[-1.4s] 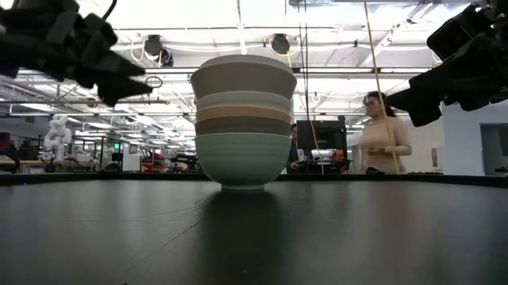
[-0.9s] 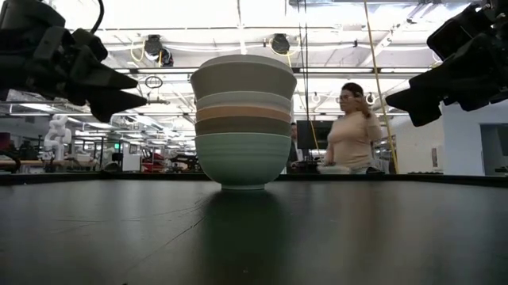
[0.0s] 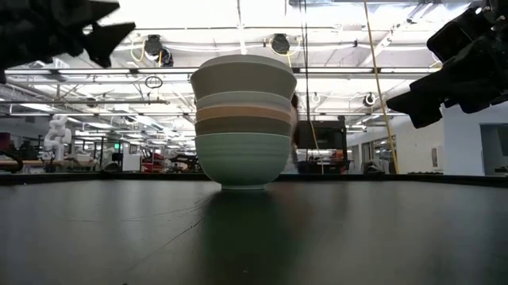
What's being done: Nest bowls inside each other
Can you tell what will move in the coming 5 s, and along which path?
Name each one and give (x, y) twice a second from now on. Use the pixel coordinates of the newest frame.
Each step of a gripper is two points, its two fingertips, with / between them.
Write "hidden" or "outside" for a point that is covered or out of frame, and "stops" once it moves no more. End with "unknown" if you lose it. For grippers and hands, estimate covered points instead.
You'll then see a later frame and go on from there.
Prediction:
left gripper: (136, 25)/(120, 6) (134, 53)/(124, 39) (133, 81)/(127, 73) (132, 103)/(130, 100) (131, 106)/(130, 102) (130, 105)/(130, 101) (131, 101)/(131, 97) (132, 99)/(132, 95) (133, 98)/(132, 94) (134, 95)/(134, 92) (138, 95)/(137, 91)
right gripper: (387, 105)/(387, 101) (384, 104)/(384, 100) (381, 104)/(381, 100) (379, 99)/(379, 95) (379, 75)/(379, 71) (382, 54)/(382, 49) (388, 35)/(390, 29) (393, 27)/(395, 22) (397, 34)/(398, 29) (401, 37)/(403, 32) (404, 41)/(405, 37)

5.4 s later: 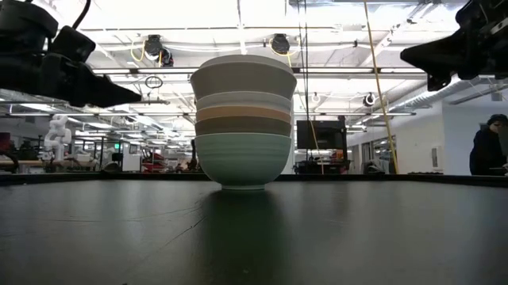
right gripper: (400, 57)/(401, 53) (393, 63)/(394, 59) (390, 69)/(392, 65) (388, 74)/(389, 70) stops

